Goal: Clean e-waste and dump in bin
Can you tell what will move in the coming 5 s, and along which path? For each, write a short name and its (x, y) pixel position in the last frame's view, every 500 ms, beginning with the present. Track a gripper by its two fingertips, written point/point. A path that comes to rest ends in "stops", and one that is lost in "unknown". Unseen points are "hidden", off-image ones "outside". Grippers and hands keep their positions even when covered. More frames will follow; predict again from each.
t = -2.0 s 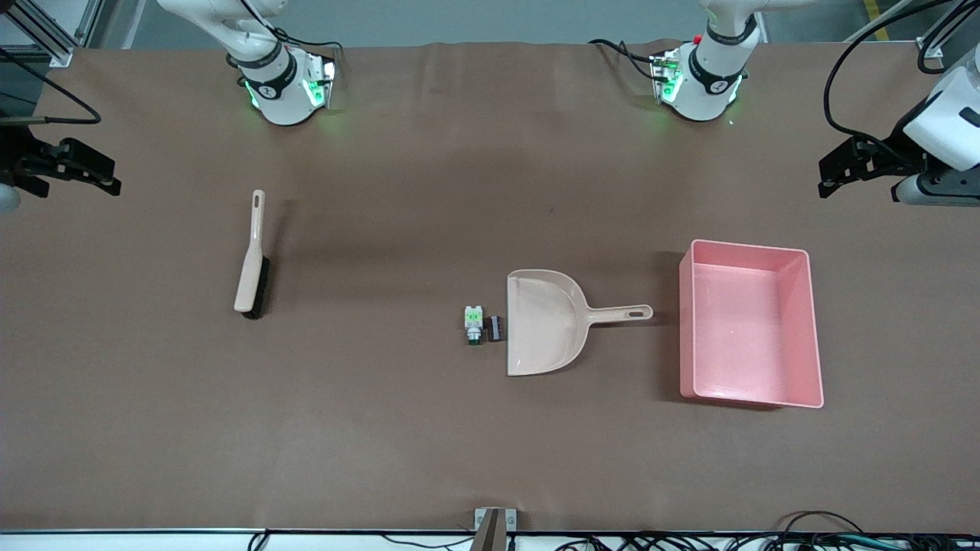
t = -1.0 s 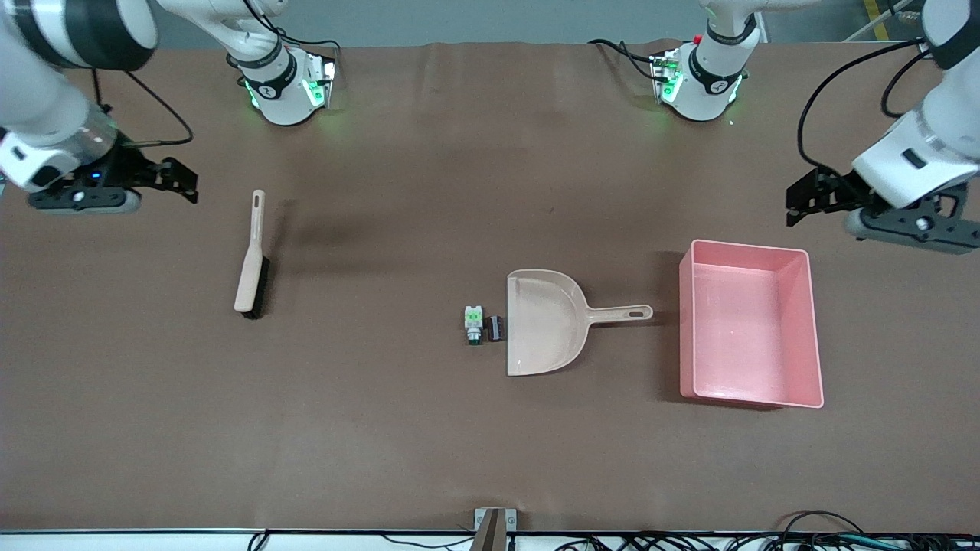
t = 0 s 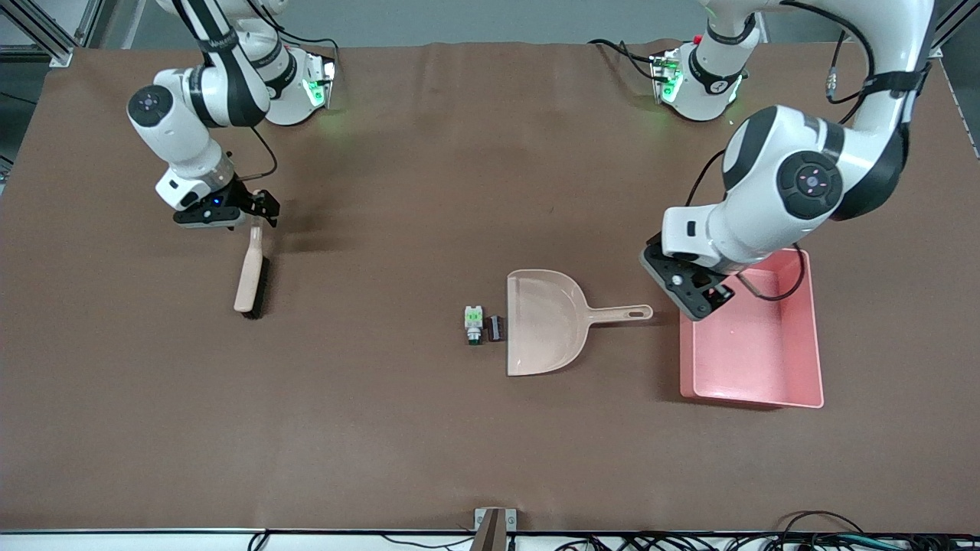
beige hand brush: (253, 259) (253, 259) (255, 260) (257, 261) (271, 262) (338, 263) (407, 277) (457, 284) (489, 281) (516, 274) (503, 270)
green and white push-button switch: (473, 324) (473, 324) (473, 324) (473, 324) (473, 324) (473, 324) (473, 324) (478, 324) (496, 325) (517, 325) (521, 322)
black capacitor: (495, 328) (495, 328) (495, 328) (495, 328) (495, 328) (495, 328) (495, 328) (498, 328) (513, 331) (546, 343) (569, 355)
robot's left gripper: (654, 264)/(688, 301) (633, 277)/(648, 318) (607, 294)/(613, 331) (597, 300)/(600, 335) (591, 299)/(592, 329) (593, 310)/(593, 331) (593, 314)/(593, 329) stops
robot's right gripper: (232, 227)/(271, 224) (245, 232)/(274, 230) (255, 233)/(266, 232) (251, 232)/(262, 232) (268, 232)/(279, 233) (339, 233)/(349, 234) (408, 252)/(418, 253) (459, 255)/(470, 256) (493, 249)/(504, 250) (528, 238)/(539, 240) (539, 232)/(550, 236)

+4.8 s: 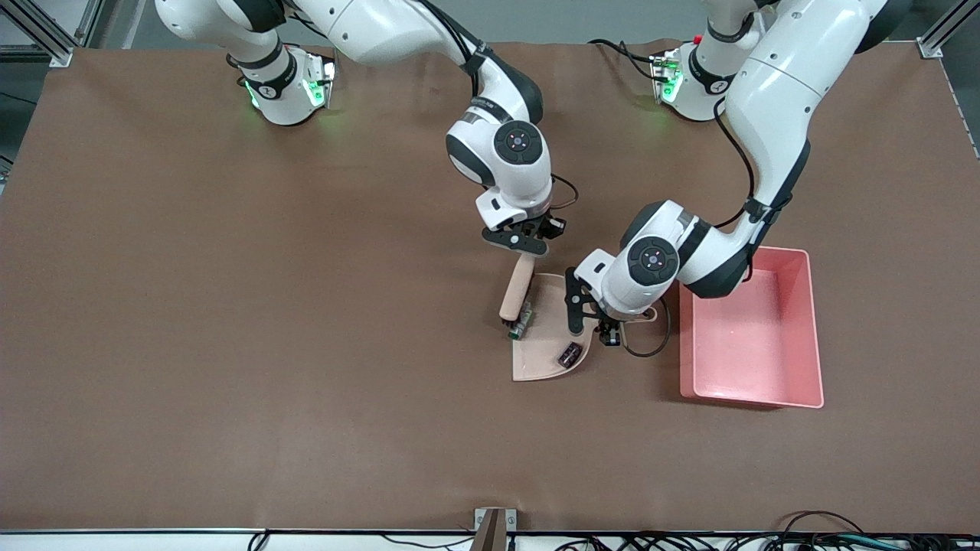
beige hand brush: (522, 271) (479, 268) (437, 265) (394, 262) (338, 264) (283, 267) (234, 269) stops
beige dustpan: (565, 324) (565, 324) (564, 324) (563, 324) (549, 324) (535, 324) (521, 325) (509, 330) (502, 335) (536, 349) (572, 362)
green and white push-button switch: (521, 321) (521, 322) (522, 322) (522, 323) (509, 321) (496, 320) (483, 318) (475, 319) (472, 321) (515, 328) (558, 335)
black capacitor: (570, 355) (569, 355) (569, 355) (568, 355) (554, 355) (539, 354) (525, 354) (516, 361) (510, 368) (549, 371) (589, 375)
robot's left gripper: (598, 316)/(599, 330) (598, 316)/(599, 331) (596, 316)/(598, 330) (596, 315)/(597, 330) (595, 315)/(597, 330) (581, 321)/(582, 335) (556, 318)/(556, 332) (541, 322)/(542, 337) (540, 328)/(541, 344) (556, 338)/(559, 355) (614, 345)/(619, 362)
robot's right gripper: (530, 235)/(541, 238) (547, 228)/(557, 232) (498, 242)/(510, 246) (395, 226)/(407, 228) (289, 233)/(301, 236) (244, 235)/(255, 237) (236, 241)/(247, 242) (233, 243)/(243, 244) (220, 243)/(253, 246) (187, 248)/(225, 253) (106, 224)/(154, 227)

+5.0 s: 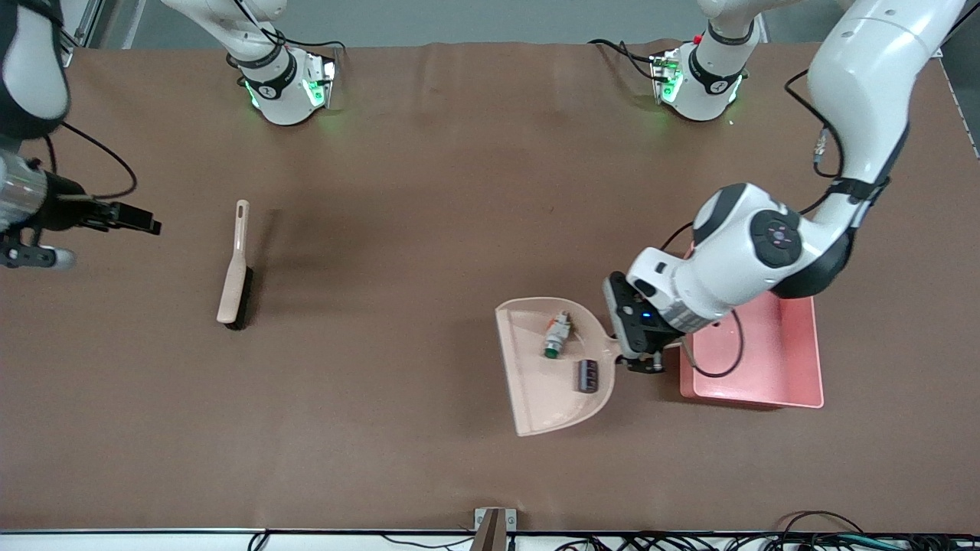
beige dustpan: (570, 363) (640, 356) (711, 348) (782, 341) (807, 334) (832, 326) (847, 320) (800, 323) (753, 325) (702, 326) (618, 315)
green and white push-button switch: (556, 335) (626, 327) (697, 318) (767, 309) (756, 316) (745, 323) (735, 329) hidden hidden hidden (735, 329)
black capacitor: (586, 375) (658, 366) (730, 357) (802, 347) (765, 339) (728, 331) (695, 324) hidden hidden hidden (695, 324)
robot's left gripper: (611, 345)/(616, 362) (701, 337)/(709, 354) (781, 322)/(790, 339) (831, 314)/(840, 332) (882, 304)/(886, 321) (905, 301)/(908, 319) (911, 310)/(913, 329) (907, 306)/(910, 325) (845, 310)/(850, 329) (745, 309)/(750, 327) (652, 300)/(657, 317)
robot's right gripper: (108, 226)/(156, 228) (38, 197)/(104, 196) outside/(65, 210) (10, 211)/(75, 215) (40, 219)/(99, 222) stops

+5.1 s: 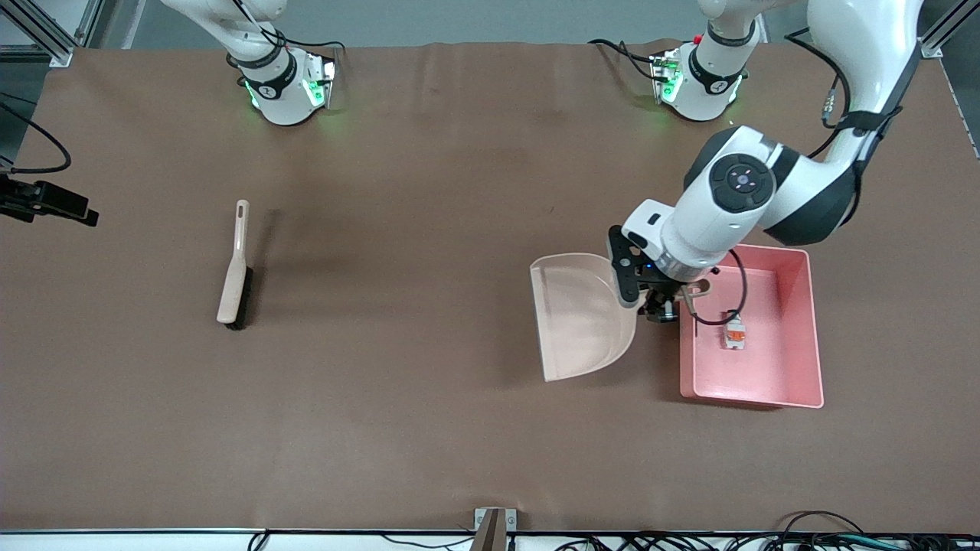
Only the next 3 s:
beige dustpan: (599, 312) (576, 298) (570, 303) stops
robot's left gripper: (640, 297)/(644, 313) (611, 287)/(613, 302) (603, 291)/(604, 305) (598, 290)/(600, 311) (617, 296)/(639, 336) (693, 273)/(747, 298) (793, 221)/(857, 228)

